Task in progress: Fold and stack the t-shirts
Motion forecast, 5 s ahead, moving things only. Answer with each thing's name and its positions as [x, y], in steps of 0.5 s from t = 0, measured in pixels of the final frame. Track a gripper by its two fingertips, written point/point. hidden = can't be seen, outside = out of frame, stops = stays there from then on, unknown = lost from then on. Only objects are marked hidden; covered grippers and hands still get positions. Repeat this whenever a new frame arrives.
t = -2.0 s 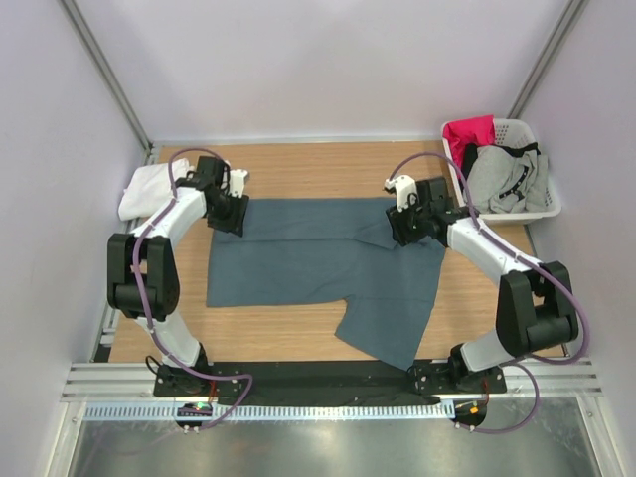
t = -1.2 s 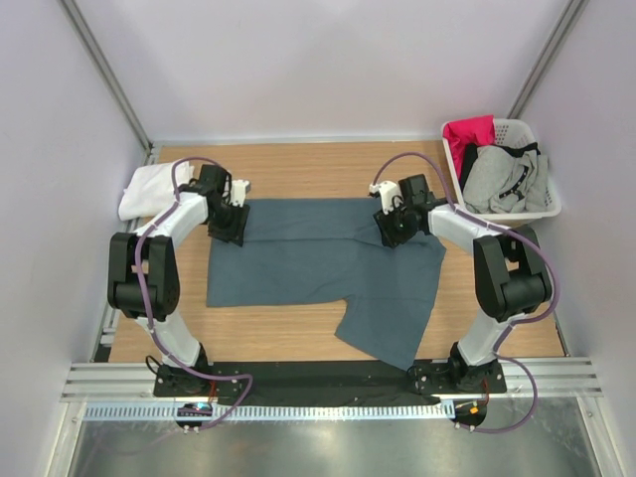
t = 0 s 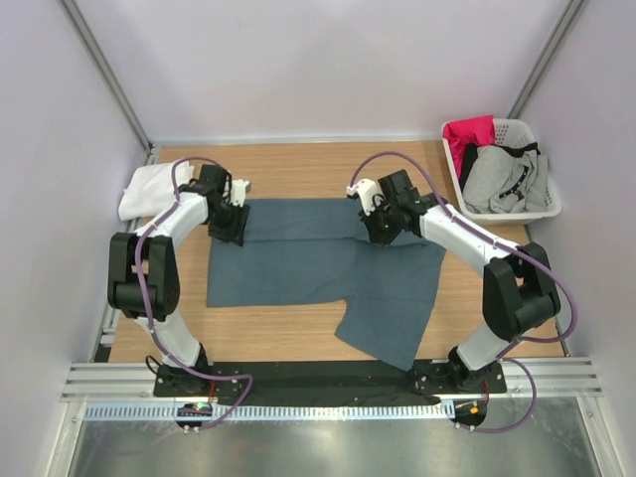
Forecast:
robot's left gripper: [230, 241]/[242, 244] [229, 238]/[241, 241] [226, 217]/[238, 220] [226, 220]/[238, 223] [226, 221]/[238, 224] [226, 223]/[238, 226] [226, 224]/[238, 227] [227, 224]/[239, 227] [227, 226]/[239, 228] [227, 229]/[239, 232] [227, 234]/[239, 237]
robot's right gripper: [372, 240]/[372, 240] [370, 246]/[378, 239] [417, 219]/[427, 218] [419, 235]/[428, 235] [427, 247]/[437, 247] [428, 253]/[434, 253] [429, 255]/[429, 255] [428, 265]/[428, 265] [423, 257]/[435, 258] [381, 253]/[388, 247] [367, 256]/[373, 251]

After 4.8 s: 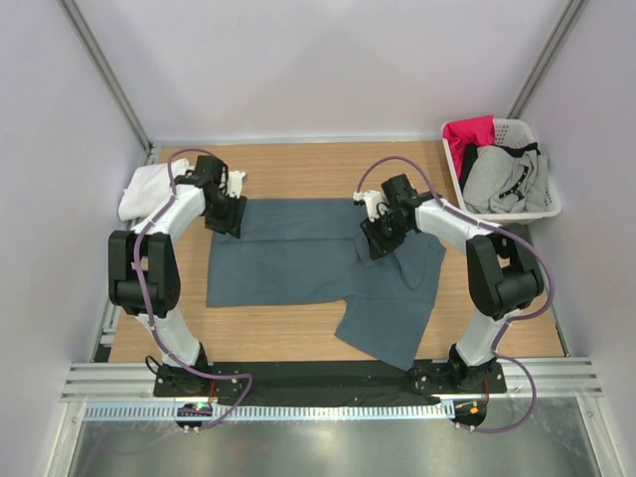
blue-grey t-shirt: [334, 268] [334, 268] [334, 268] [334, 268] [334, 269] [334, 270] [334, 270] [337, 264] [340, 252] [341, 240] [341, 240]
robot's left gripper: [227, 233]/[239, 236] [227, 235]/[239, 237] [227, 235]/[239, 237] [226, 235]/[238, 237] [227, 233]/[239, 235] [225, 230]/[238, 232] [229, 215]/[241, 217] [233, 203]/[245, 205] [234, 191]/[246, 192] [230, 178]/[246, 181] [221, 144]/[239, 148]
robot's right gripper: [372, 257]/[378, 252] [362, 258]/[368, 253] [363, 263]/[368, 258] [367, 262]/[367, 262] [360, 270]/[361, 269] [360, 233]/[368, 229] [395, 220]/[404, 220] [397, 206]/[407, 205] [399, 183]/[408, 182] [393, 171]/[404, 169] [401, 166]/[414, 162]

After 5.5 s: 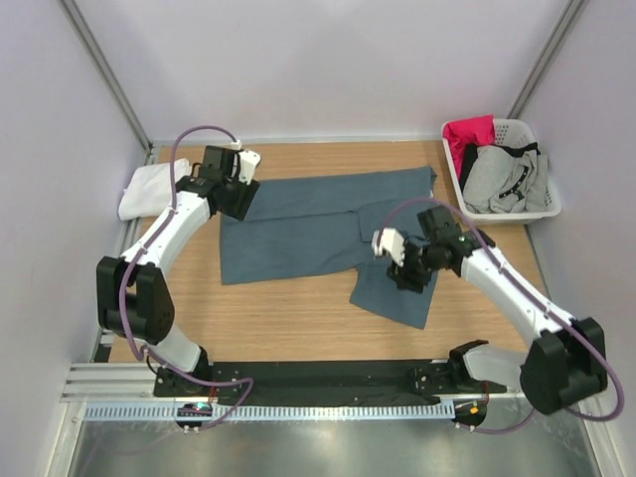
blue-grey t-shirt: [341, 240] [341, 240] [341, 240] [341, 240] [341, 239] [341, 237] [341, 237] [341, 237] [340, 237] [338, 231] [336, 217]
robot's left gripper: [225, 202]/[243, 211] [218, 194]/[238, 204] [216, 194]/[236, 204] [210, 203]/[231, 210] [209, 255]/[227, 250] [212, 281]/[223, 275] [216, 283]/[225, 278] [220, 282]/[226, 279] [224, 285]/[228, 282] [223, 268]/[223, 268] [222, 230]/[222, 230]
robot's right gripper: [398, 286]/[401, 270] [420, 329]/[416, 312] [421, 333]/[417, 318] [418, 328]/[416, 321] [417, 320]/[417, 320] [415, 312]/[415, 312] [415, 312]/[415, 312] [414, 311]/[414, 311] [413, 311]/[413, 311] [411, 286]/[411, 285] [418, 212]/[418, 212]

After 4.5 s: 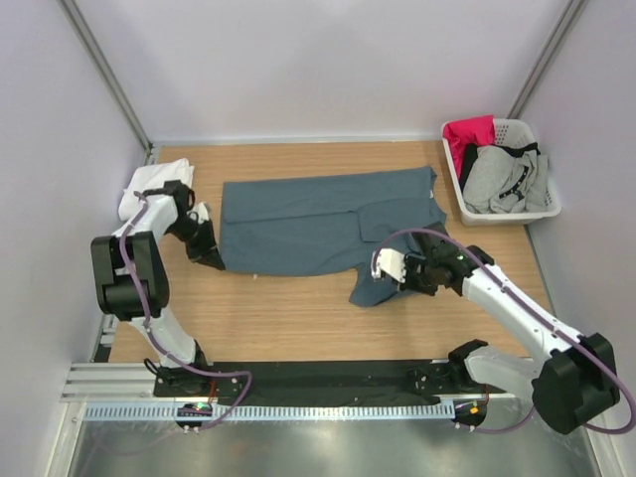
blue-grey t-shirt: [338, 231] [336, 217] [335, 209] [336, 205] stops
robot's left gripper: [223, 268]/[223, 268] [222, 230]/[222, 230] [222, 213]/[222, 213] [222, 203]/[223, 203] [210, 199]/[226, 196] [230, 201]/[248, 199] [241, 230]/[258, 228] stops
robot's right gripper: [411, 285]/[411, 285] [418, 212]/[418, 212] [415, 162]/[415, 162] [404, 151]/[404, 151] [398, 152]/[410, 140] [385, 157]/[404, 149] [375, 194]/[388, 194] [373, 202]/[383, 204] [380, 205]/[385, 205] [367, 193]/[369, 193] [360, 170]/[368, 169]

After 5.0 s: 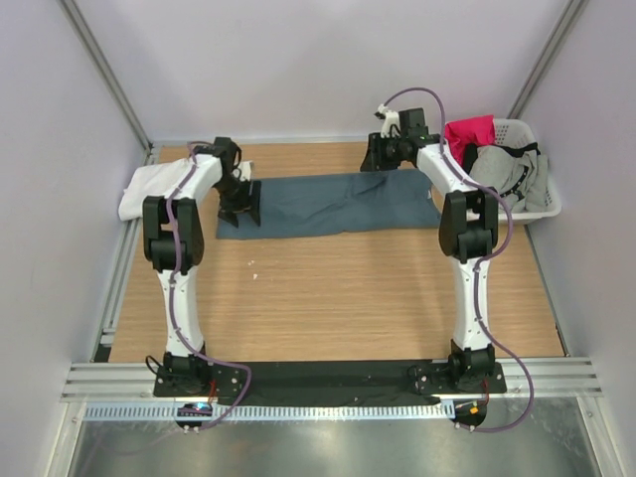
blue-grey t-shirt: [336, 202] [336, 202] [336, 202] [336, 202] [336, 202] [336, 202] [334, 206] [332, 214] stops
robot's left gripper: [240, 225]/[260, 224] [238, 210]/[259, 210] [238, 231]/[259, 231] [236, 234]/[258, 235] [227, 204]/[250, 207] [228, 224]/[249, 226] [232, 247]/[253, 251] [249, 260]/[270, 272] [246, 237]/[263, 253] [245, 248]/[258, 262] [257, 262]/[261, 266]
robot's right gripper: [362, 169]/[371, 168] [374, 188]/[382, 190] [369, 180]/[377, 181] [356, 165]/[365, 167] [372, 164]/[382, 166] [386, 177]/[395, 180] [383, 173]/[394, 175] [369, 159]/[380, 159] [403, 178]/[414, 185] [392, 212]/[402, 220] [402, 206]/[408, 210]

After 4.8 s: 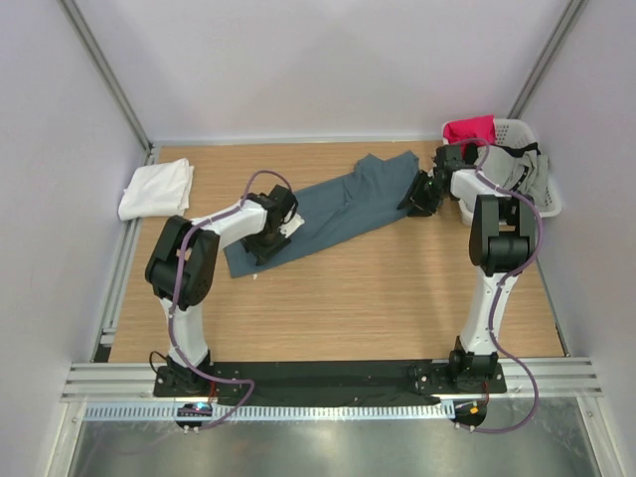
blue-grey t-shirt: [331, 214] [326, 219] [327, 227] [330, 234] [333, 237] stops
robot's left gripper: [249, 253]/[259, 263] [275, 280]/[276, 280] [326, 292]/[326, 292] [358, 304]/[358, 304] [369, 304]/[370, 305] [342, 280]/[345, 289] [277, 260]/[293, 263] [276, 312]/[294, 306] [281, 312]/[297, 305] [285, 318]/[291, 315] [293, 299]/[294, 298]
robot's right gripper: [400, 208]/[409, 214] [401, 194]/[406, 197] [378, 173]/[384, 175] [366, 171]/[372, 173] [362, 170]/[371, 172] [389, 164]/[401, 168] [379, 266]/[388, 276] [370, 315]/[381, 325] [361, 310]/[371, 319] [360, 316]/[367, 322] [369, 304]/[369, 304]

